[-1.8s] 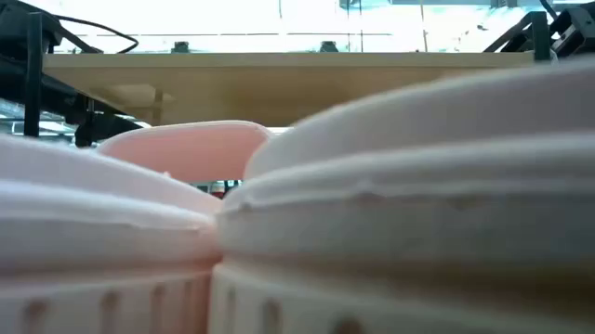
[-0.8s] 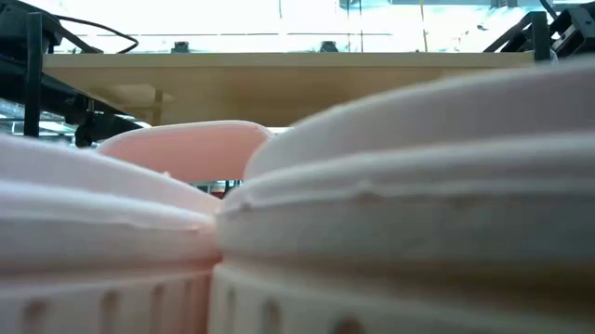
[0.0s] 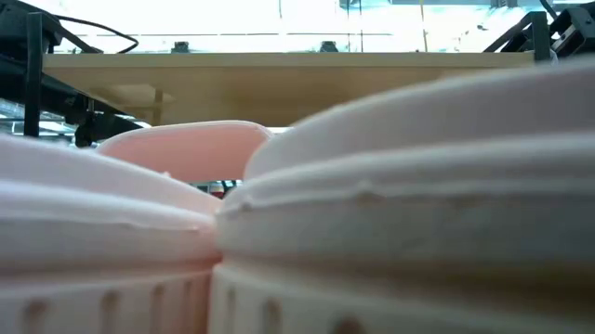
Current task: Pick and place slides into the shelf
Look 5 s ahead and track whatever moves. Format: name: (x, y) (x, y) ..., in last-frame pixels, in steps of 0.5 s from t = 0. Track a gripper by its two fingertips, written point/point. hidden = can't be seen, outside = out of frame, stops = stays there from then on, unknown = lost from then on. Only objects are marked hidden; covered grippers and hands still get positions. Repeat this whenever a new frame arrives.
left gripper: (172, 139)/(169, 135) (172, 139)/(169, 135) (155, 87)/(158, 76) (144, 45)/(145, 26) (138, 28)/(136, 6) (139, 38)/(140, 26) (142, 54)/(145, 50) (147, 44)/(155, 29) (174, 60)/(184, 43) (205, 85)/(217, 67) (202, 87)/(214, 70)

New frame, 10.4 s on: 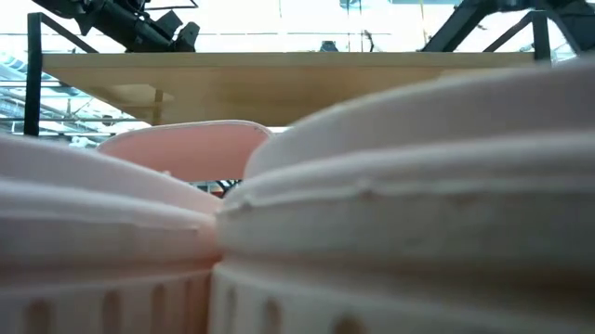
black slide sandal: hidden hidden (326, 13) hidden hidden hidden hidden (299, 13) (299, 10) (299, 6) (296, 4)
left gripper: (195, 92)/(207, 75) (200, 89)/(212, 70) (225, 47)/(228, 22) (230, 32)/(231, 12) (230, 25)/(232, 14) (230, 18)/(233, 16) (244, 10)/(246, 9) (258, 2)/(258, 1) outside outside outside
right gripper: outside (325, 59)/(330, 68) (334, 7)/(336, 9) (332, 0)/(335, 0) (326, 0)/(330, 0) (321, 0)/(325, 0) (318, 0)/(322, 4) (315, 0)/(319, 8) (312, 0)/(316, 6) (309, 0)/(313, 3) (305, 0)/(308, 2)

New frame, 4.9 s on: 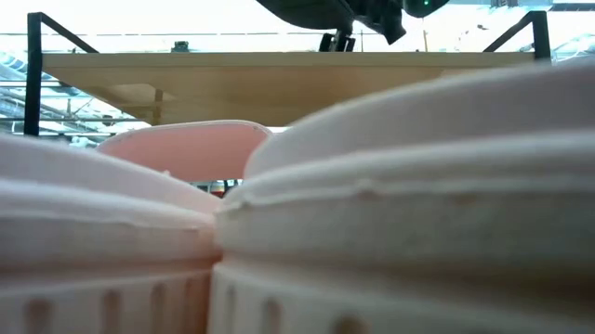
black slide sandal: (299, 3) (284, 9) (288, 8) (285, 9) (291, 5) (291, 3) (280, 6) (248, 7) (220, 16) (195, 22) (162, 25)
right gripper: (307, 0)/(311, 0) (296, 0)/(299, 9) (297, 0)/(301, 8) (296, 0)/(299, 9) (297, 0)/(305, 5) (296, 0)/(307, 4) (294, 0)/(307, 4) (299, 0)/(307, 3) (305, 0)/(312, 1) stops

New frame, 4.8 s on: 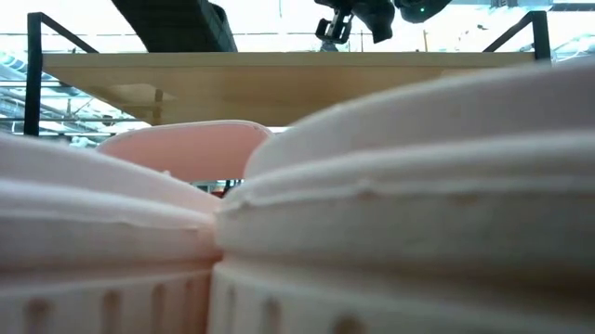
black slide sandal: (178, 24) (138, 26) (127, 35) (133, 29) (127, 28) (123, 30) stops
left gripper: outside (156, 23)/(144, 14) (149, 35)/(135, 26) (153, 28)/(139, 19) (149, 27)/(135, 17) (146, 30)/(132, 20) (145, 33)/(131, 24) (146, 33)/(129, 24) (149, 32)/(123, 24) (152, 29)/(115, 22) (153, 27)/(116, 20)

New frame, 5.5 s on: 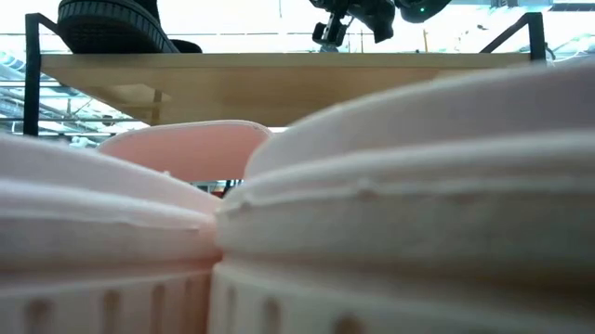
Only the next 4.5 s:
left gripper: (154, 26)/(116, 19) outside outside outside outside (245, 60)/(265, 50) (246, 64)/(268, 54) (246, 65)/(269, 56) (242, 69)/(265, 60) (242, 69)/(265, 60)
right gripper: (305, 0)/(310, 0) (314, 0)/(316, 0) (324, 0)/(318, 0) (325, 11)/(317, 14) (324, 30)/(319, 38) (331, 66)/(336, 78) outside outside outside outside

